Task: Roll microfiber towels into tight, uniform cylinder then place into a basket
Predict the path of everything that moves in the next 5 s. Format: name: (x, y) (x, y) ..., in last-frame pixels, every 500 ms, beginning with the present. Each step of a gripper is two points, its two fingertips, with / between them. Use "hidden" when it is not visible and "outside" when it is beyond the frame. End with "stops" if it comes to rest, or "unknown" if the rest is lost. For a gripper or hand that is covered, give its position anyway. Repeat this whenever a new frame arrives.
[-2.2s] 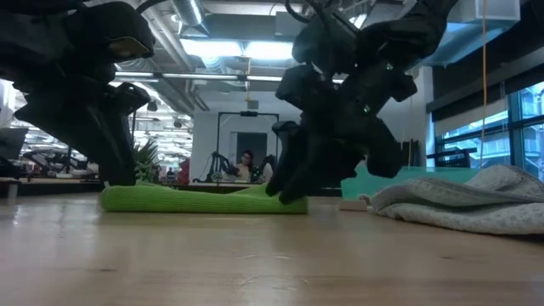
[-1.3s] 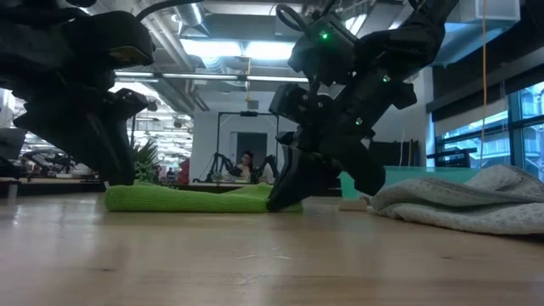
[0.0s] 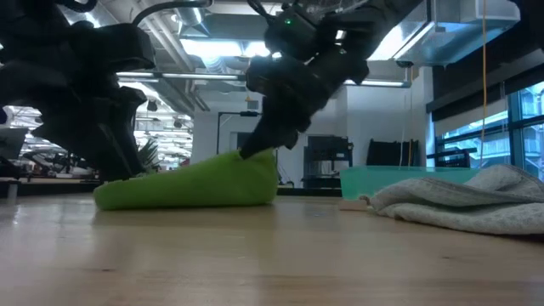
green microfiber towel: (201, 184) (204, 183) (207, 182) (206, 183) (211, 183) (219, 183) (228, 184) (235, 185) (235, 185) (235, 186) (231, 190)
robot's left gripper: (139, 171)/(129, 176) (152, 164)/(140, 168) (173, 189)/(166, 196) (179, 175)/(175, 184) (183, 175)/(181, 184) (191, 174)/(188, 183) (196, 189)/(193, 196) (194, 195)/(190, 201) stops
robot's right gripper: (243, 155)/(243, 155) (245, 157)/(245, 157) (242, 153)/(242, 153) (244, 155)/(244, 156) (247, 159)/(247, 159) (253, 165)/(253, 165) (253, 165)/(253, 165) (254, 166)/(257, 168) (268, 144)/(272, 146) (259, 153)/(256, 154) (263, 182)/(264, 179)

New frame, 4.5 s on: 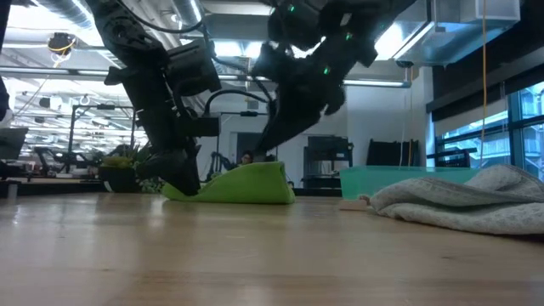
green microfiber towel: (235, 186) (231, 190) (226, 193) (218, 195) (209, 198) (199, 199) stops
robot's left gripper: (192, 197)/(189, 203) (192, 197)/(188, 203) (186, 198)/(184, 205) (172, 204)/(169, 211) (148, 211)/(142, 215) (143, 184)/(135, 186) (165, 193)/(160, 199) (156, 201)/(151, 206) stops
robot's right gripper: (259, 153)/(256, 154) (263, 182)/(264, 179) (275, 207)/(275, 204) (281, 213)/(279, 211) (291, 219)/(284, 219) (295, 220)/(286, 221) (294, 220)/(286, 221) (293, 186)/(283, 186) (292, 186)/(276, 181) (279, 172)/(261, 167) (289, 215)/(276, 203)

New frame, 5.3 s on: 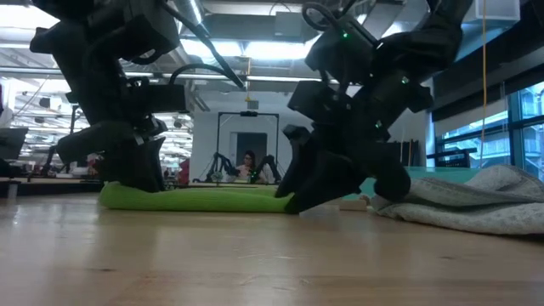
green microfiber towel: (200, 199) (200, 198) (201, 194) (217, 185) (229, 180) (234, 180) (237, 180) (233, 183) (225, 186) (218, 188) (211, 190)
robot's left gripper: (158, 200)/(153, 206) (163, 195)/(158, 200) (158, 155)/(150, 160) (130, 148)/(120, 153) (160, 164)/(155, 170) (186, 168)/(184, 176) (193, 177)/(191, 184) (186, 191)/(186, 191) (171, 173)/(171, 173) (172, 167)/(172, 167) (174, 179)/(174, 179)
robot's right gripper: (293, 221)/(283, 211) (288, 216)/(287, 216) (277, 187)/(276, 188) (268, 158)/(268, 159) (270, 152)/(270, 153) (272, 153)/(273, 154) (273, 153)/(273, 154) (273, 156)/(273, 156) (280, 170)/(280, 170) (276, 189)/(276, 189) (278, 196)/(278, 197)

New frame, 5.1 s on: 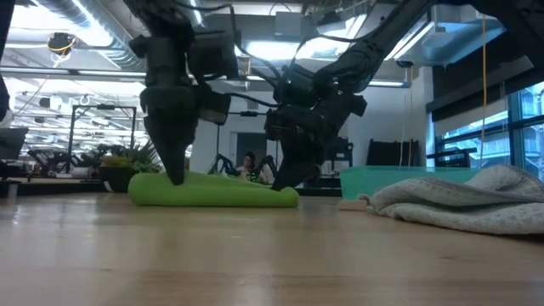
green microfiber towel: (210, 190) (214, 190) (217, 191) (219, 192) (222, 190) (224, 190) (222, 191) (221, 191) (224, 190) (227, 190) (223, 188)
robot's left gripper: (174, 183)/(174, 183) (185, 173)/(185, 173) (183, 191)/(184, 190) (180, 203)/(180, 202) (182, 203)/(182, 203) (184, 203)/(184, 203) (184, 203)/(184, 203) (190, 188)/(190, 188) (199, 186)/(198, 186) (204, 178)/(204, 180) (199, 151)/(199, 152)
robot's right gripper: (278, 197)/(278, 197) (281, 199)/(281, 200) (280, 200)/(280, 200) (278, 197)/(279, 201) (290, 165)/(292, 170) (273, 130)/(271, 135) (268, 188)/(266, 188) (270, 205)/(269, 203) stops

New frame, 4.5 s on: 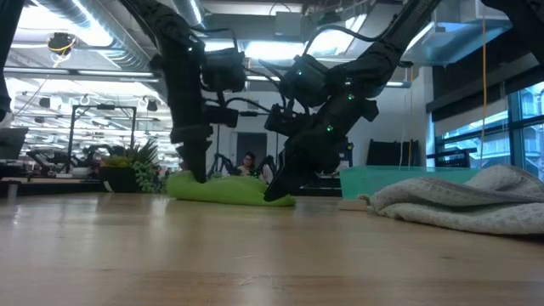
robot's left gripper: (204, 178)/(204, 180) (199, 151)/(199, 152) (186, 177)/(185, 177) (197, 177)/(197, 178) (192, 199)/(191, 202) stops
robot's right gripper: (272, 208)/(271, 206) (272, 208)/(271, 206) (272, 207)/(270, 206) (272, 207)/(270, 206) (271, 207)/(270, 206) (271, 206)/(270, 205) (281, 181)/(279, 182) (292, 141)/(290, 145) (288, 139)/(286, 142) (270, 126)/(270, 130) (268, 132)/(268, 136)

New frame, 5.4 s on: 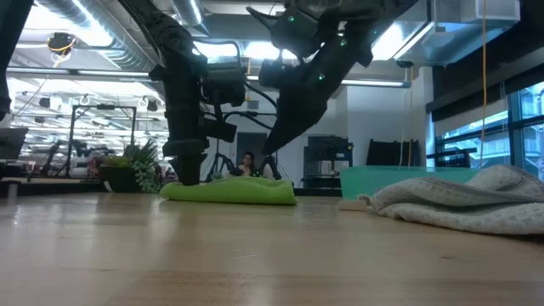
green microfiber towel: (229, 190) (229, 190) (229, 190) (229, 190) (229, 190) (230, 189) (231, 189) (235, 189) (233, 189) (234, 189) (244, 173)
robot's left gripper: (192, 199)/(191, 202) (192, 199)/(192, 202) (192, 199)/(192, 201) (192, 199)/(192, 201) (192, 199)/(192, 201) (193, 199)/(192, 201) (197, 198)/(196, 201) (209, 194)/(209, 197) (206, 185)/(206, 187) (196, 157)/(195, 158) (183, 112)/(183, 112)
robot's right gripper: (264, 153)/(267, 153) (254, 173)/(257, 169) (247, 189)/(251, 182) (242, 208)/(246, 200) (242, 207)/(246, 200) (244, 207)/(246, 204) (245, 205)/(245, 205) (245, 206)/(245, 205) (245, 205)/(246, 205) (246, 204)/(246, 204) (255, 181)/(256, 181)

